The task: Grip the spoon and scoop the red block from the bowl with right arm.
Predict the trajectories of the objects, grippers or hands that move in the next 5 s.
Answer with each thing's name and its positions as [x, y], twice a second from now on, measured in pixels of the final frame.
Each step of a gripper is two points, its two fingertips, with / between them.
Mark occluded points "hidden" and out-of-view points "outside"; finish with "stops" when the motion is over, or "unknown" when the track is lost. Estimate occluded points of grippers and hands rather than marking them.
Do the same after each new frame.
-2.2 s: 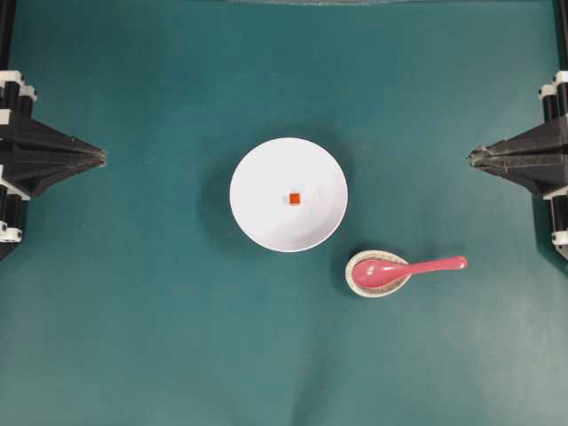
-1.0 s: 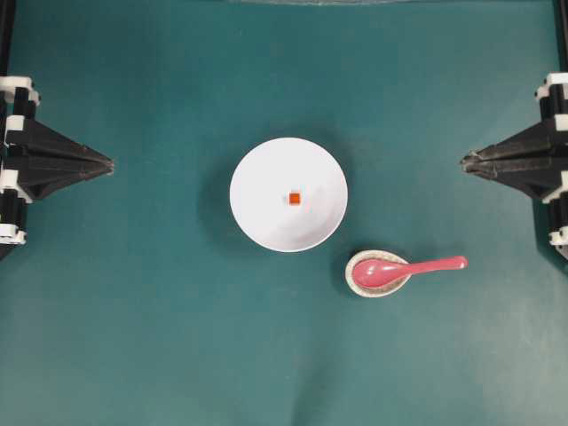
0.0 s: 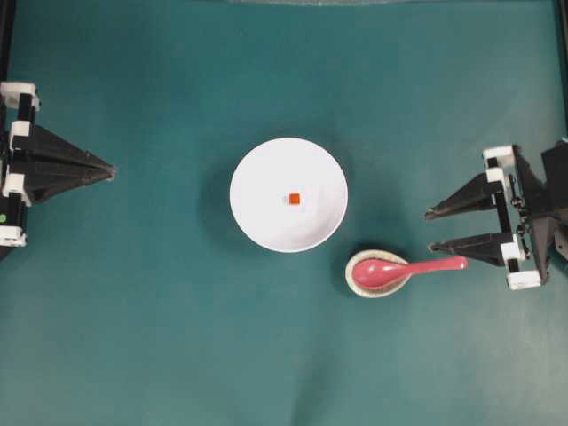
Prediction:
robot's right gripper: [437, 257]/[428, 203] [434, 267]/[428, 216] [430, 280]/[424, 232] [422, 286]/[417, 238] [423, 288]/[418, 241] [424, 289]/[418, 246] [423, 284]/[419, 243] stops

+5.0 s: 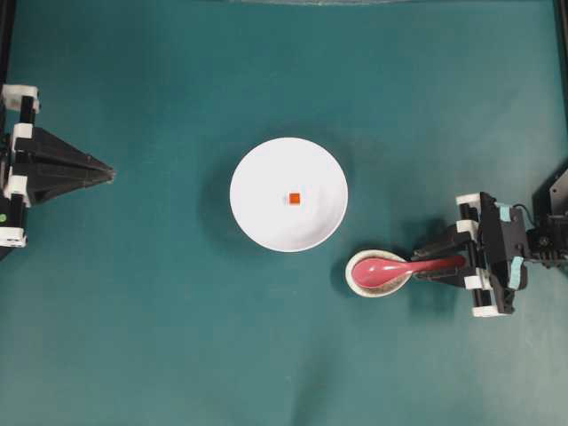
robot's right gripper: [421, 283]/[416, 244] [419, 279]/[416, 249] [424, 286]/[419, 248] [425, 289]/[419, 241] [427, 284]/[422, 237] [429, 290]/[425, 243] [432, 282]/[428, 236] [435, 287]/[430, 241] [427, 285]/[424, 240] [428, 283]/[424, 247] [427, 283]/[424, 247]

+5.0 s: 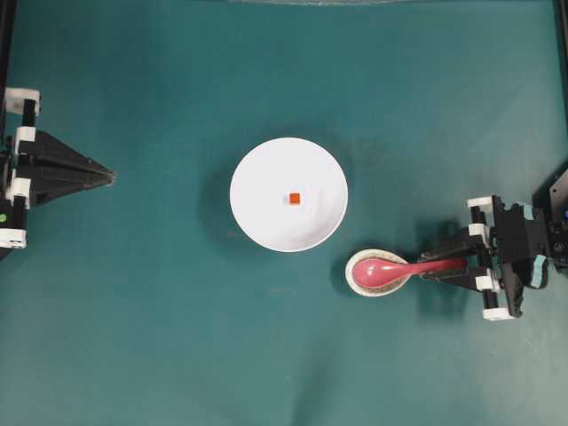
pink spoon: [405, 270] [403, 269] [398, 264] [390, 244] [368, 225] [347, 207] [336, 196] [334, 193] [315, 188] [295, 189] [301, 197]
small red block: [295, 199] [295, 199] [295, 199] [295, 199] [295, 199] [295, 199] [295, 199] [295, 199] [278, 200] [276, 201] [299, 200]
robot's right gripper: [428, 283]/[424, 247] [427, 280]/[424, 250] [424, 277]/[421, 245] [416, 257]/[411, 222] [408, 218]/[406, 183] [377, 205]/[378, 172] [351, 203]/[354, 171] [344, 192]/[349, 160] [339, 195]/[343, 164] [291, 192]/[295, 161] [303, 193]/[306, 161]

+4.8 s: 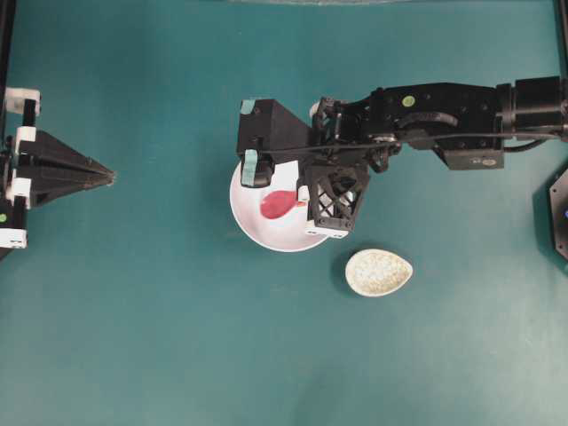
pink spoon: [293, 199] [313, 195] [329, 192] [328, 194] [317, 193] [295, 185] [281, 191] [277, 193] [281, 191] stops
small red block: [299, 201] [299, 200] [298, 199] [293, 197] [286, 195] [262, 200] [247, 200] stops
robot's right gripper: [300, 203]/[303, 172] [329, 194]/[332, 161] [341, 196]/[343, 164] [338, 198]/[340, 166] [325, 197]/[327, 166] [303, 190]/[307, 159] [295, 198]/[300, 167] [278, 196]/[283, 165] [285, 196]/[289, 165] [288, 193]/[295, 162] [284, 196]/[291, 166]

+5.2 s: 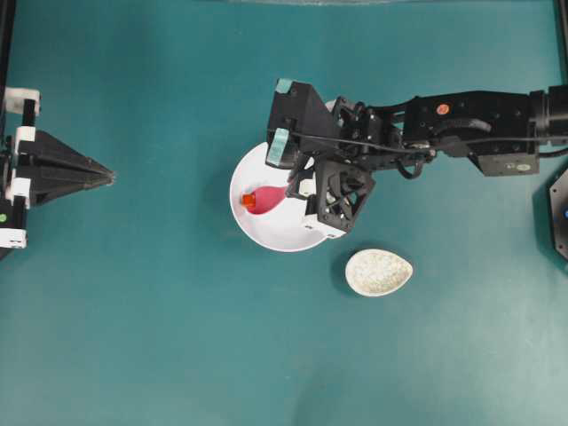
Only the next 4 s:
pink spoon: [282, 193] [289, 192] [289, 183] [296, 169] [303, 162] [309, 162] [313, 159] [318, 154] [320, 151]
small red block: [248, 200] [251, 197] [248, 186] [254, 170] [262, 162] [268, 162] [272, 159] [275, 154] [278, 151]
robot's right gripper: [286, 199]/[293, 169] [296, 199]/[303, 169] [300, 192]/[307, 163] [312, 181]/[319, 151] [323, 177]/[330, 146] [329, 177]/[334, 144] [341, 167]/[346, 134] [347, 164]/[351, 131] [347, 165]/[351, 134]

